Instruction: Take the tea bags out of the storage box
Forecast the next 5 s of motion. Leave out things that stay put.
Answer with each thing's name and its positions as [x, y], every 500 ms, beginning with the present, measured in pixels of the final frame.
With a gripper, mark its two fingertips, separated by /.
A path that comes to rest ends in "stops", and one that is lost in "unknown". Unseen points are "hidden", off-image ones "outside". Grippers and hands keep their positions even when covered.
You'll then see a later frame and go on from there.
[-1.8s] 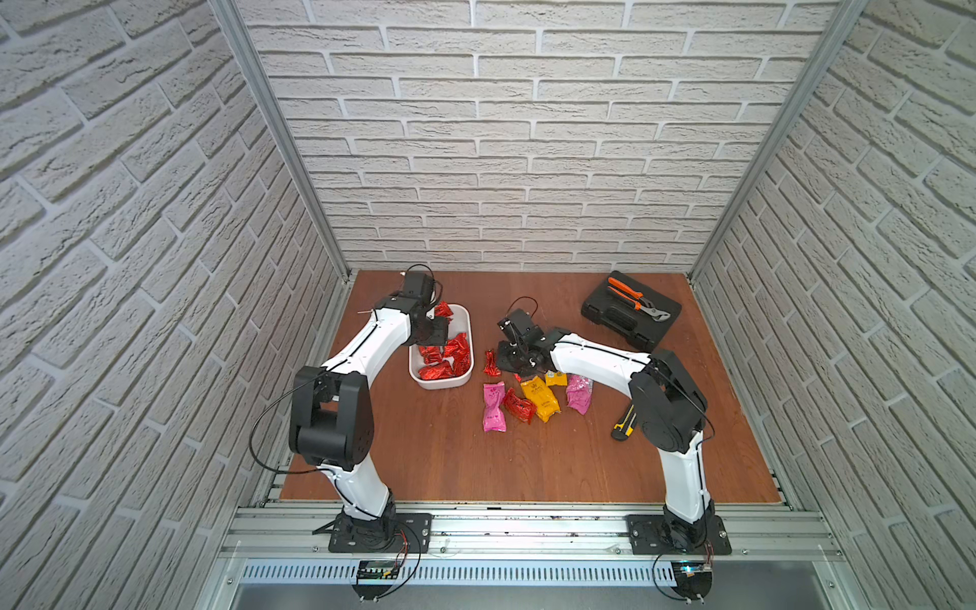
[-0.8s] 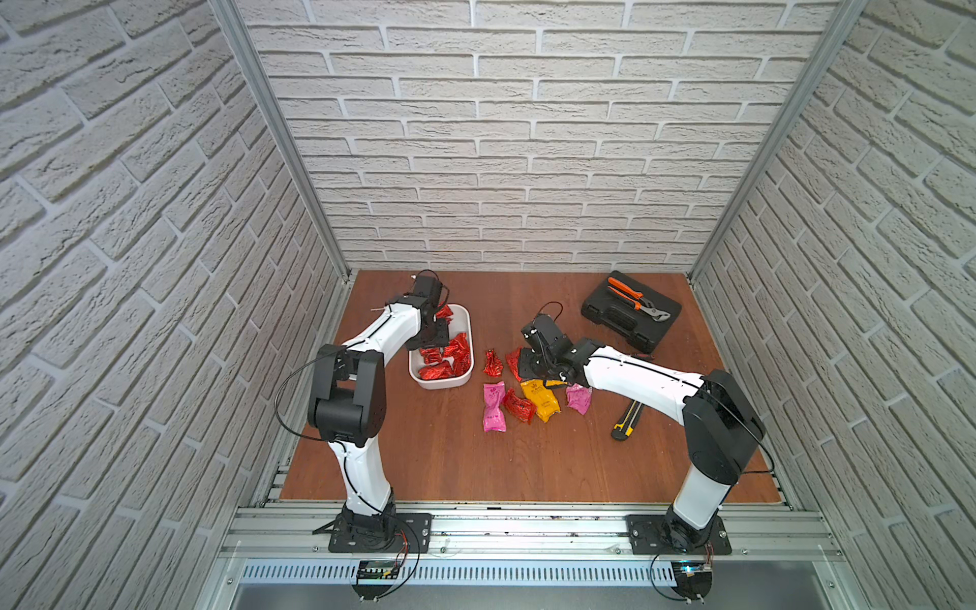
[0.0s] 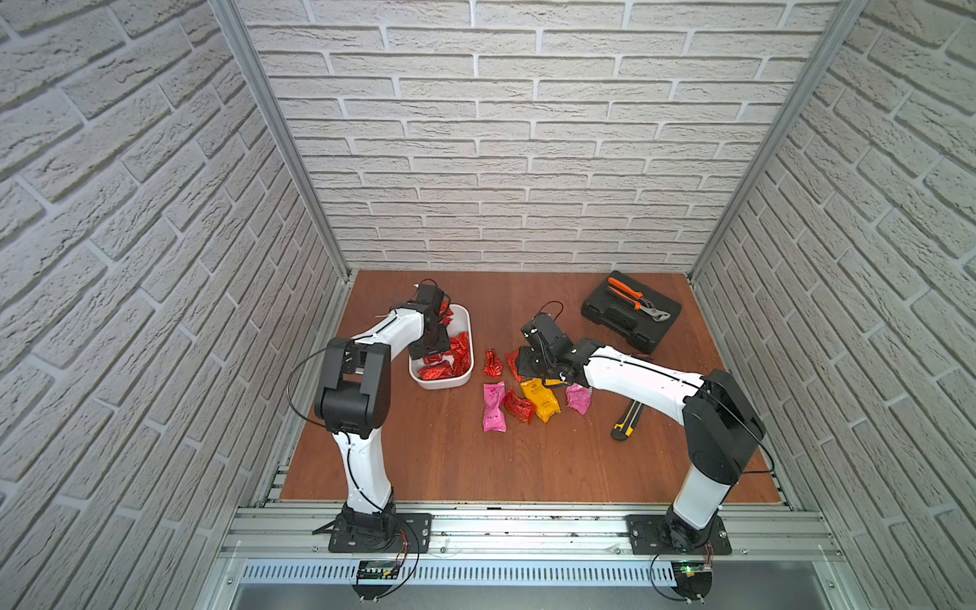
red tea bag: [432, 355] [432, 352] hidden hidden [509, 340] [509, 339] hidden hidden hidden [509, 339] [509, 339]
robot's left gripper: [424, 354]/[443, 348] [428, 351]/[435, 348] [451, 336]/[458, 336] [499, 331]/[506, 333] [496, 336]/[512, 340] [477, 308]/[501, 307] [384, 336]/[403, 323] [375, 367]/[388, 350] [381, 371]/[392, 354] [386, 372]/[397, 357] [377, 371]/[392, 356]
robot's right gripper: [516, 362]/[530, 364] [517, 360]/[531, 362] [531, 358]/[544, 359] [578, 358]/[591, 361] [582, 361]/[595, 364] [565, 355]/[578, 355] [473, 354]/[484, 345] [441, 368]/[444, 355] [443, 376]/[446, 364] [436, 377]/[437, 374] [432, 372]/[432, 371]

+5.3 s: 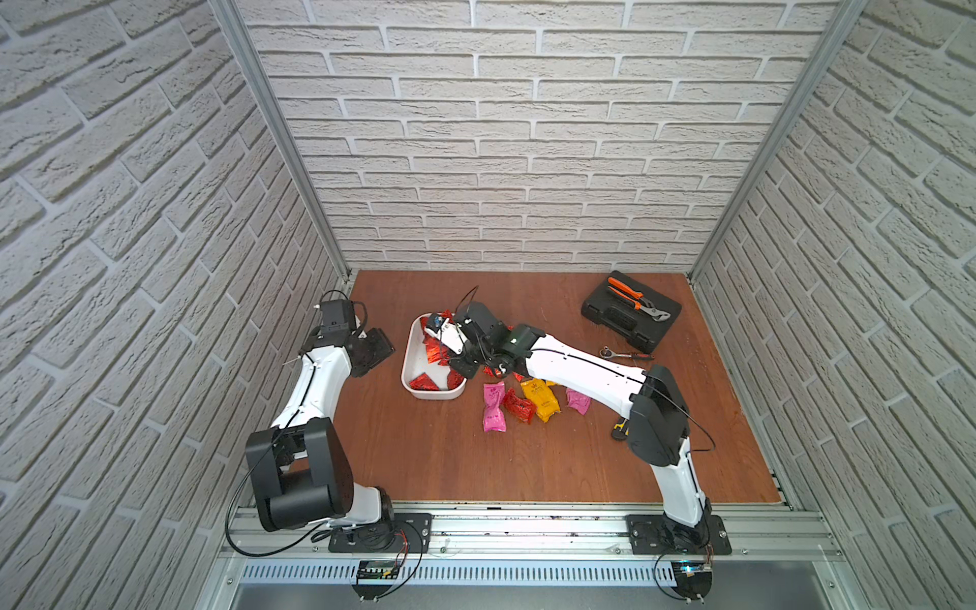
red tea bag: [436, 352] hidden [529, 349] [531, 350] [532, 351] hidden hidden hidden hidden hidden hidden
robot's left gripper: [376, 361]/[393, 347] [392, 360]/[412, 349] [396, 362]/[413, 352] [405, 366]/[417, 362] [413, 374]/[419, 373] stops
robot's right gripper: [449, 353]/[450, 352] [535, 339]/[536, 339] [531, 343]/[532, 343] [519, 333]/[537, 332] [458, 355]/[466, 340] [454, 364]/[457, 347] [458, 365]/[460, 350] [458, 360]/[459, 353] [460, 359]/[461, 348] [459, 358]/[460, 357] [461, 347]/[462, 345]

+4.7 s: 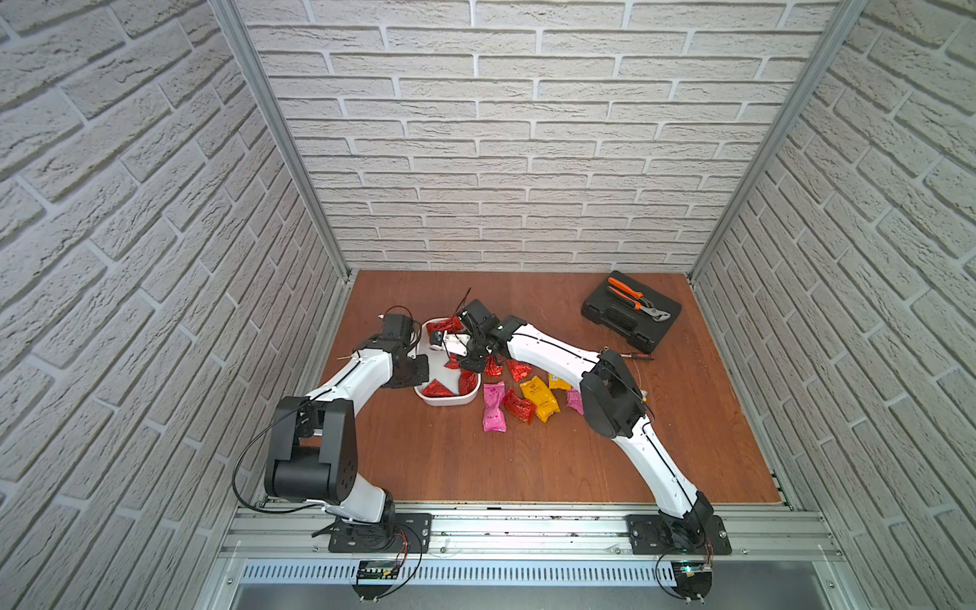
red tea bag: [456, 361] hidden hidden [551, 346] stops
red tea bag: [468, 380] [465, 379] [462, 378] [462, 378] [462, 381] [462, 379] [458, 375] hidden hidden hidden [563, 416]
robot's left gripper: [417, 379]/[421, 378] [408, 377]/[426, 374] [424, 348]/[444, 347] [445, 359]/[465, 356] [451, 374]/[471, 368] [460, 376]/[463, 375] [456, 362]/[457, 361] [534, 383]/[535, 384] [563, 410]/[566, 415] [550, 373]/[569, 386] [432, 347]/[454, 339]
robot's right gripper: [458, 359]/[459, 358] [476, 331]/[477, 330] [548, 331]/[549, 331] [548, 338]/[560, 337] [555, 330]/[575, 329] [562, 340]/[580, 339] [557, 336]/[575, 336] [595, 355]/[615, 357] [648, 369]/[670, 374] [636, 371]/[655, 374] [574, 368]/[588, 366]

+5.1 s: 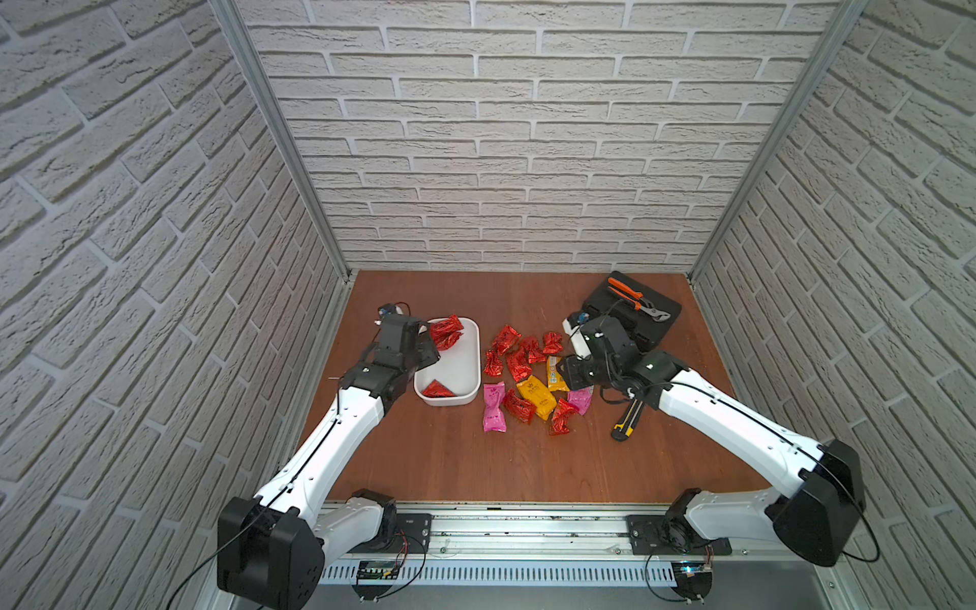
red tea bag: [438, 389] [438, 389] [438, 389] [437, 395] [440, 403] [441, 403] [442, 404] [441, 406] [442, 402] [460, 386] hidden
red tea bag: [445, 339] [445, 339] hidden hidden [447, 342] [447, 342] hidden hidden hidden hidden [444, 358]
robot's left gripper: [410, 352]/[432, 342] [381, 390]/[402, 370] [377, 399]/[394, 378] [374, 401]/[392, 380] [370, 398]/[389, 378] [371, 396]/[390, 377] [385, 393]/[404, 376] [391, 396]/[409, 379] [391, 395]/[409, 379] [394, 387]/[414, 372] [397, 388]/[419, 376]
robot's right gripper: [557, 368]/[571, 364] [468, 374]/[478, 361] [433, 384]/[445, 373] [430, 397]/[445, 384] [434, 399]/[440, 394] [435, 388]/[436, 387] [430, 394]/[449, 379] [437, 409]/[454, 396] [442, 399]/[443, 398] [447, 376]/[449, 375] [535, 357]/[537, 356]

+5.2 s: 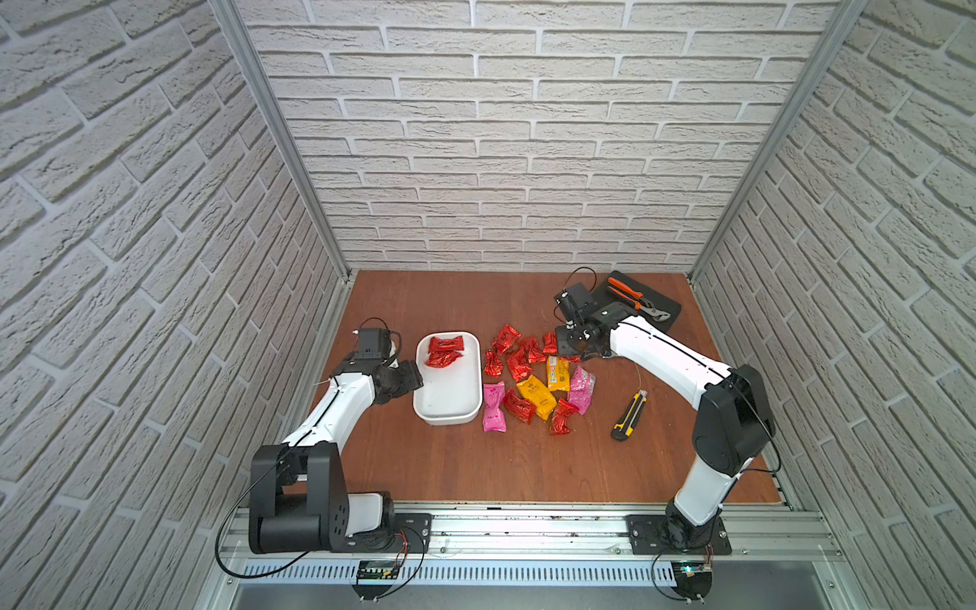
red tea bag: [444, 358] [444, 358] [444, 358] [443, 358] [441, 359] [439, 361] [439, 363] [445, 364] hidden hidden [607, 393]
robot's left gripper: [399, 390]/[422, 379] [407, 388]/[427, 381] [411, 388]/[424, 383] stops
robot's right gripper: [568, 345]/[569, 345] [576, 343]/[578, 343] [565, 332]/[584, 330] [475, 355]/[484, 338] [450, 371]/[455, 352] [442, 365]/[446, 349] [444, 364]/[445, 359] [451, 373]/[451, 372] [499, 357]/[500, 356] [602, 373]/[603, 373] [604, 390]/[616, 391]

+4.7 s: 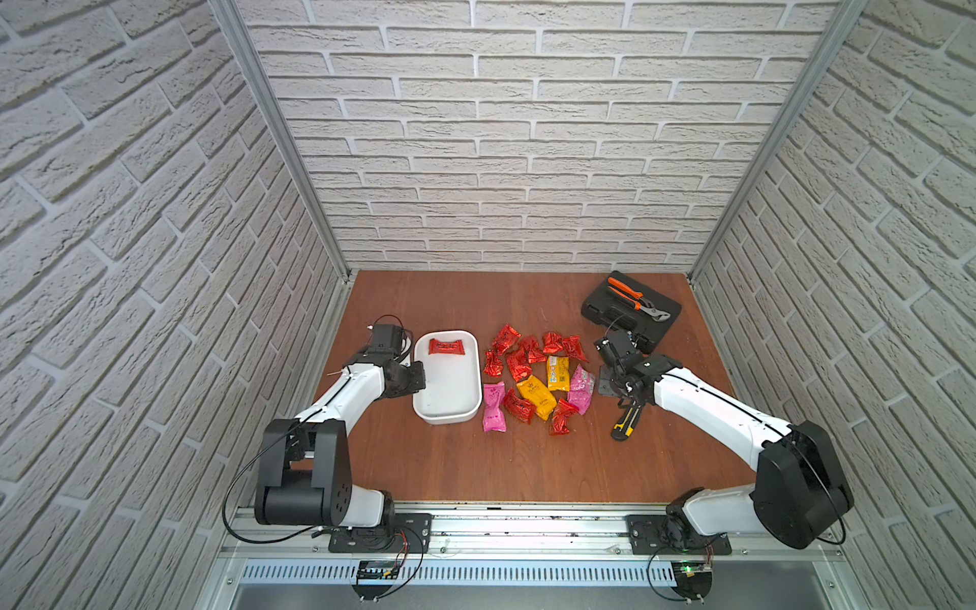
white storage box: [447, 377] [447, 377] [449, 377] [451, 378] [451, 378] [453, 381] [452, 380] [448, 375] [444, 368] [439, 358] [438, 358]
red tea bag: [445, 346] [445, 346] [449, 346] [452, 347] [453, 348] [454, 349] [456, 350] [474, 364] [517, 423] [521, 446] [518, 447]
robot's left gripper: [417, 385]/[420, 384] [417, 384]/[420, 384] [420, 384]/[422, 384] [422, 384]/[425, 384] [422, 385]/[425, 384] [424, 386]/[427, 386] [423, 387]/[426, 386] [416, 381]/[419, 381] [414, 376]/[416, 376] [407, 365]/[415, 364] [385, 348]/[412, 342]
robot's right gripper: [613, 383]/[615, 383] [600, 382]/[617, 385] [531, 355]/[545, 346] [464, 352]/[472, 339] [453, 352]/[460, 340] [454, 352]/[460, 341] [454, 354]/[455, 353] [470, 361]/[471, 360] [524, 435]/[525, 433] [519, 451]/[521, 450] [524, 428]/[539, 411]

